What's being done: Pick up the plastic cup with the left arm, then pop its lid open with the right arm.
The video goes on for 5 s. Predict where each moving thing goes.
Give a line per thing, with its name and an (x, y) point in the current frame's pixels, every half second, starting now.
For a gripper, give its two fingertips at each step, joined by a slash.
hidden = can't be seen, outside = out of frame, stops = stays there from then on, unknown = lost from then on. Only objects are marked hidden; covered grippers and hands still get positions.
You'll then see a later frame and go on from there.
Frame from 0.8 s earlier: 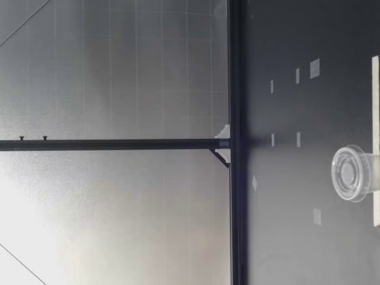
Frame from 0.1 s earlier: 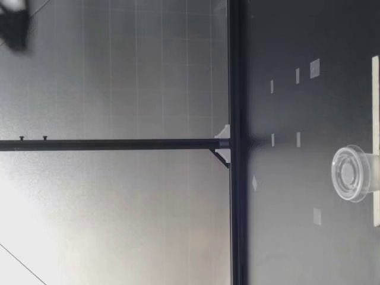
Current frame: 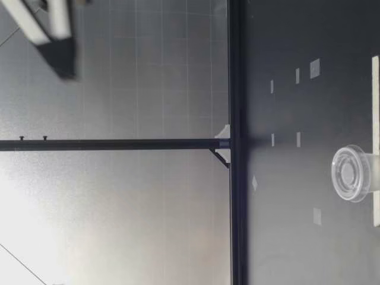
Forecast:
clear plastic cup with lid: (358, 173) (358, 173) (358, 173) (358, 173) (358, 173) (358, 173) (358, 173) (360, 169) (363, 164) (363, 161) (265, 170)
left gripper: outside (146, 260)/(140, 258) (242, 250)/(229, 240) (328, 234)/(311, 223) (371, 223)/(355, 213) (379, 201)/(352, 197) (379, 188)/(349, 187) (379, 181)/(352, 181) (379, 175)/(356, 175) (379, 171)/(361, 172) (294, 178)/(279, 179)
right gripper: (70, 78)/(68, 77) (172, 130)/(169, 128) (241, 160)/(239, 158) (287, 161)/(284, 159) (314, 168)/(312, 166) (337, 165)/(335, 164) (342, 163)/(340, 161) (347, 157)/(345, 155) (354, 149)/(351, 147) (354, 147)/(352, 145) (285, 106)/(287, 103)

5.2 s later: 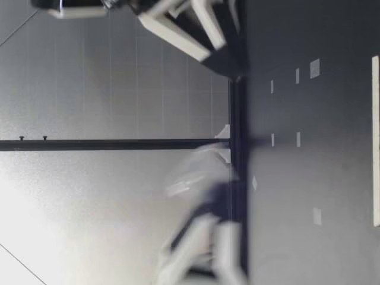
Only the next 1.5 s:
clear plastic cup with lid: (201, 176) (181, 184) (162, 192) (146, 199)
left gripper: (236, 182)/(222, 183) (214, 187)/(205, 186) (191, 191)/(189, 189) (173, 195)/(175, 191)
right gripper: (239, 79)/(244, 75) (164, 98)/(166, 95) (89, 117)/(88, 114) (29, 132)/(26, 130)

